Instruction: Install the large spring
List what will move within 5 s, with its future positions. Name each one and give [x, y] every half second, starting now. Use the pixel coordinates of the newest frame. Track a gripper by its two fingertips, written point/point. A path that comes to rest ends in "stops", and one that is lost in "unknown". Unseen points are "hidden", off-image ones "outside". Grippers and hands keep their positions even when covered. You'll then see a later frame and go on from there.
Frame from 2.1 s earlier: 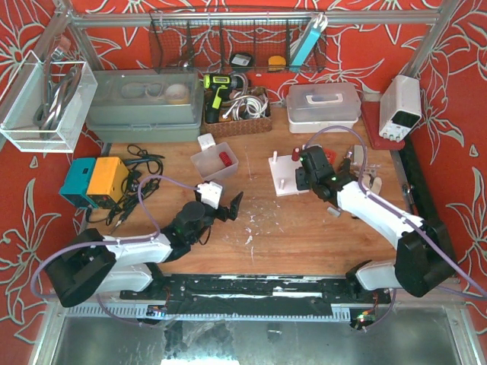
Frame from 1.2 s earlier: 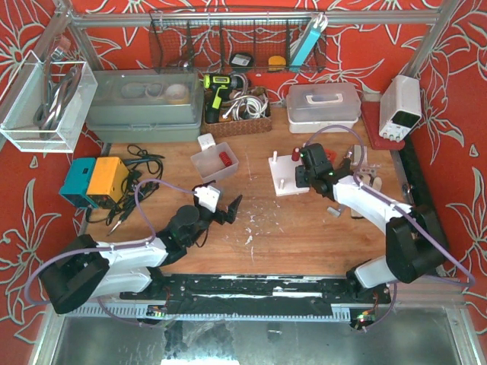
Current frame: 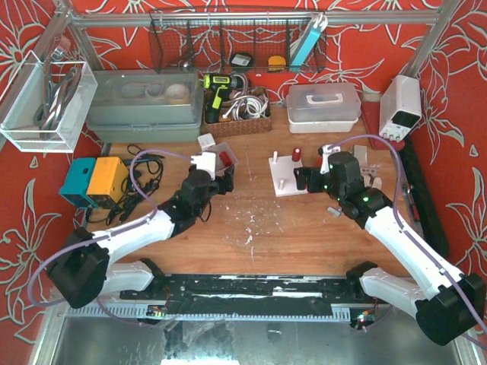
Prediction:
large red spring: [225, 159] [225, 159] [226, 160] [226, 160] [226, 160] hidden hidden [226, 157] [235, 159] [255, 188] [260, 192]
robot's left gripper: [208, 163]/[233, 166] [223, 152]/[232, 155] [220, 150]/[228, 154] [218, 157]/[226, 163] [220, 164]/[228, 170] [217, 164]/[225, 171] [220, 167]/[225, 172] [219, 156]/[224, 161] [234, 157]/[240, 164] [255, 190]/[259, 198] [259, 191]/[262, 200]
robot's right gripper: [295, 170]/[323, 169] [295, 174]/[321, 173] [296, 173]/[322, 171] [296, 173]/[322, 171] [295, 174]/[322, 172] [296, 174]/[323, 172] [296, 173]/[323, 172] [296, 174]/[323, 172] [294, 176]/[319, 175] [273, 179]/[285, 178] [255, 189]/[266, 186]

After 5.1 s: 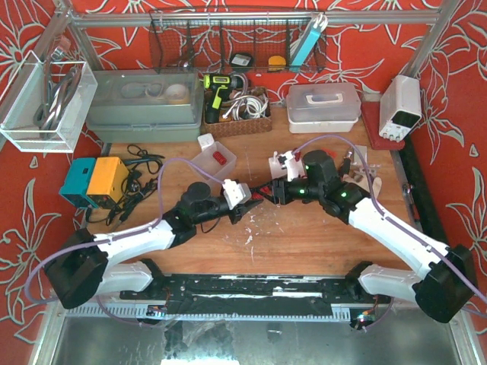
large red spring: [261, 193] [262, 192] [277, 177] hidden hidden hidden hidden [275, 157] stops
robot's left gripper: [259, 192]/[262, 201] [252, 179]/[265, 203] [226, 178]/[249, 197] [225, 185]/[247, 205] [226, 184]/[248, 204] [227, 184]/[248, 205] [227, 184]/[248, 205] [225, 184]/[247, 204] [209, 181]/[236, 186] [205, 156]/[218, 153] [215, 151]/[220, 148]
robot's right gripper: [256, 190]/[265, 187] [258, 189]/[263, 187] [277, 173]/[285, 171] [272, 154]/[280, 153] [272, 148]/[280, 147] [272, 148]/[279, 147] [270, 150]/[282, 149] [271, 145]/[296, 143] [293, 178]/[321, 175] [295, 175]/[322, 174] [297, 174]/[324, 173]

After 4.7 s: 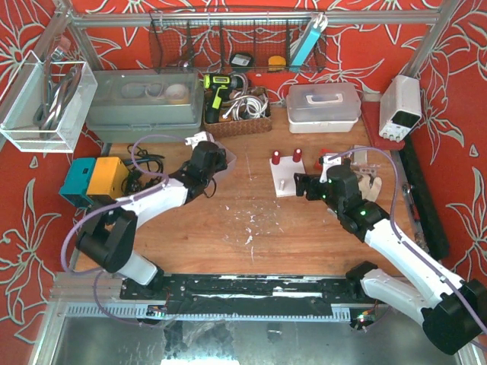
large red spring: hidden hidden hidden hidden hidden hidden hidden hidden [254, 190] [256, 208] [258, 209]
robot's left gripper: [211, 153]/[220, 150] [216, 155]/[221, 152] [215, 160]/[222, 156] [217, 161]/[224, 157] [217, 158]/[223, 154] [210, 164]/[218, 160] [209, 164]/[215, 160] [217, 155]/[224, 153] [254, 192]/[260, 198] [258, 207]/[262, 216] [256, 206]/[260, 215]
robot's right gripper: [296, 175]/[323, 174] [297, 173]/[325, 173] [299, 172]/[327, 172] [300, 172]/[329, 171] [301, 171]/[330, 171] [302, 171]/[331, 171] [302, 171]/[331, 172] [301, 174]/[329, 174] [295, 183]/[319, 181] [269, 200]/[280, 197] [253, 208]/[264, 203]

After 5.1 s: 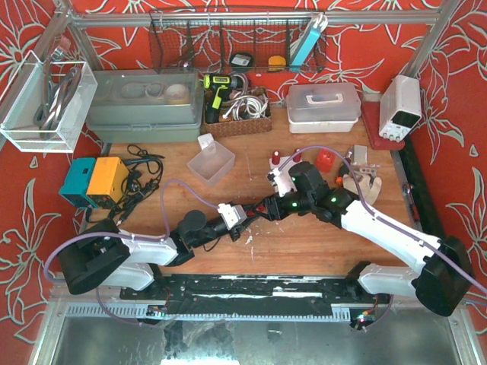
large red spring: [259, 209] [265, 203] [277, 193] hidden hidden hidden hidden [280, 183] stops
robot's left gripper: [256, 206]/[260, 215] [254, 204]/[260, 216] [231, 184]/[254, 205] [223, 180]/[248, 198] [219, 179]/[245, 198] [219, 179]/[245, 198] [219, 179]/[245, 198] [218, 179]/[244, 197] [168, 172]/[198, 176] [152, 185]/[181, 185] [157, 177]/[185, 178]
robot's right gripper: [252, 211]/[263, 206] [251, 211]/[257, 208] [278, 188]/[287, 185] [279, 179]/[287, 176] [279, 179]/[287, 177] [278, 181]/[287, 178] [274, 180]/[288, 176] [287, 157]/[317, 154] [324, 165]/[356, 164] [332, 178]/[361, 177] [336, 177]/[365, 178]

